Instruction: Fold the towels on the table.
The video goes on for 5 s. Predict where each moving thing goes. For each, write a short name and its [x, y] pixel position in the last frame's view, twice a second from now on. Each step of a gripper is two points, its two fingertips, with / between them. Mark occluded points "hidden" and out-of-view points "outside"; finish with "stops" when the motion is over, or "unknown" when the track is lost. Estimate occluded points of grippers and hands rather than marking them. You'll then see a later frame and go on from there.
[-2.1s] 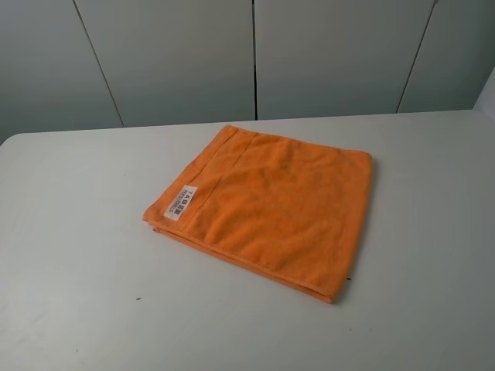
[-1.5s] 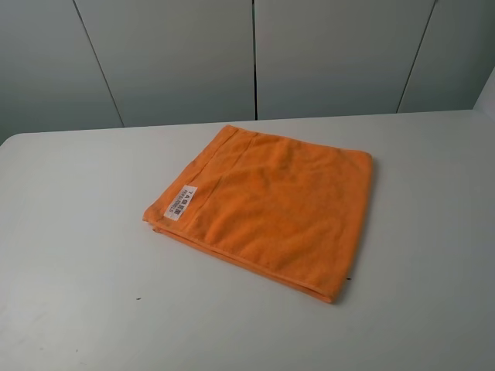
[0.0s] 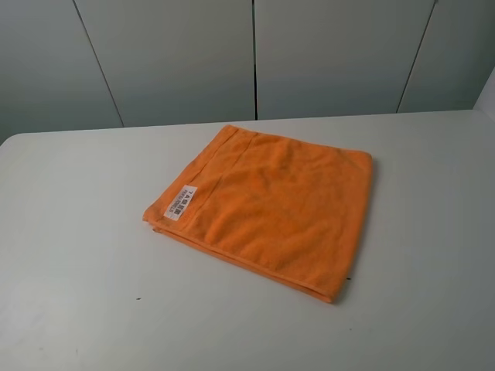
left gripper: outside outside [39, 138]/[39, 138] [73, 168]/[76, 155] [106, 199]/[113, 172] [139, 230]/[150, 189] [141, 238]/[153, 196] [142, 248]/[156, 206] [145, 250]/[159, 210] stops
right gripper: outside outside [419, 131]/[419, 131] [390, 174]/[391, 188] [361, 218]/[362, 246] [332, 261]/[334, 303] [332, 270]/[334, 312] [333, 276]/[335, 316] [332, 279]/[333, 318] [330, 280]/[330, 319] [328, 280]/[328, 319]

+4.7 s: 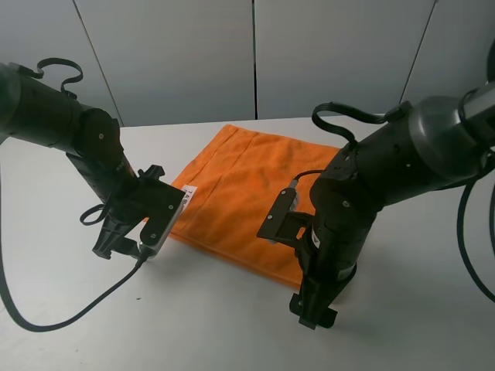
orange towel: [268, 205] [268, 205] [268, 207] [268, 207] [268, 206] [267, 198] [266, 190] [265, 182] [268, 169] [275, 158] [282, 158]
left gripper: [146, 250]/[159, 209] [148, 255]/[160, 215] [150, 249]/[159, 218] [154, 231]/[158, 220] [156, 223]/[157, 220] [156, 214]/[158, 211] [153, 198]/[154, 195] [149, 179]/[150, 176] [156, 147]/[157, 144] [177, 129]/[178, 126] [194, 127]/[195, 124]
right gripper: [329, 280]/[329, 319] [327, 281]/[327, 319] [327, 283]/[327, 318] [330, 279]/[330, 292] [333, 274]/[333, 278] [343, 247]/[343, 251] [351, 219]/[351, 223] [359, 190]/[359, 194] [355, 156]/[355, 160] [361, 130]/[362, 134] [366, 128]/[367, 132]

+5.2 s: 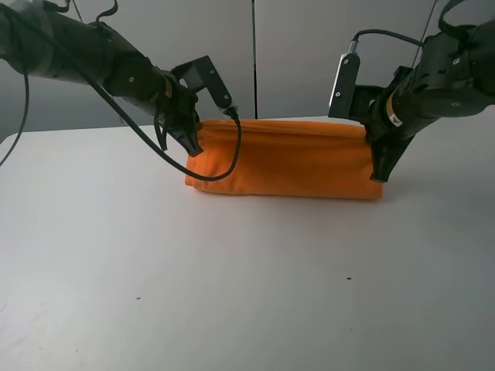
orange towel: [284, 159] [285, 163] [287, 167] [288, 168] [287, 167] [287, 167] [287, 167] [286, 169] [284, 171] stops
left gripper: [199, 128]/[200, 124] [204, 134]/[204, 131] [207, 139]/[208, 136] [206, 142]/[210, 138] [201, 147]/[211, 141] [191, 155]/[212, 154] [178, 165]/[213, 170] [177, 180]/[212, 186] [174, 186]/[209, 192] stops
right gripper: [367, 131]/[367, 135] [363, 136]/[364, 140] [362, 144]/[363, 148] [360, 144]/[367, 151] [357, 142]/[376, 155] [356, 145]/[388, 155] [356, 151]/[400, 152] [349, 152]/[394, 156] [347, 161]/[394, 167] [346, 168]/[390, 172] [340, 167]/[381, 171]

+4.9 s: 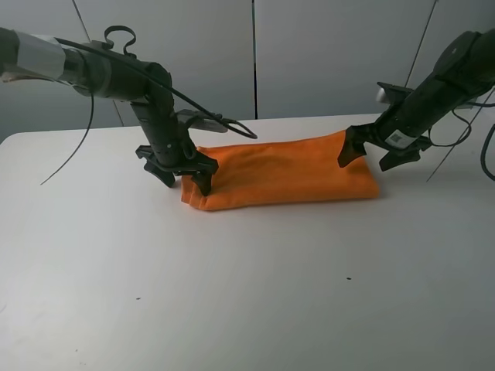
orange towel: [283, 172] [283, 172] [282, 173] [281, 172] [280, 169] [279, 166] [273, 167] [263, 169] [254, 168] [246, 168] [242, 169]
right gripper: [341, 166]/[382, 170] [337, 170]/[378, 175] [318, 166]/[372, 171] [309, 161]/[363, 166] [316, 155]/[350, 158] [322, 148]/[336, 149] [312, 150]/[319, 150] [293, 156]/[299, 155] [279, 154]/[285, 153] [262, 151]/[268, 150] [253, 158]/[259, 156]

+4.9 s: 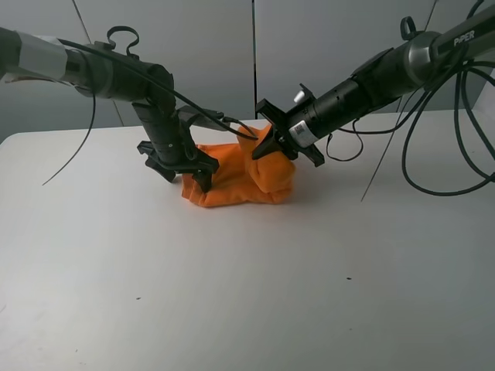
left gripper: [171, 182]/[207, 192] [166, 175]/[201, 188] [142, 131]/[181, 145] [107, 183]/[148, 184] [116, 185]/[156, 183] [110, 169]/[150, 165] [88, 152]/[129, 146] [77, 138]/[120, 130] [39, 120]/[89, 114] [6, 122]/[41, 113] outside
right gripper: [253, 158]/[259, 156] [253, 158]/[259, 156] [254, 159]/[260, 158] [254, 160]/[261, 158] [254, 160]/[261, 158] [230, 134]/[252, 148] [177, 145]/[208, 162] [188, 118]/[225, 130] [260, 88]/[310, 89] [317, 113]/[375, 108] outside

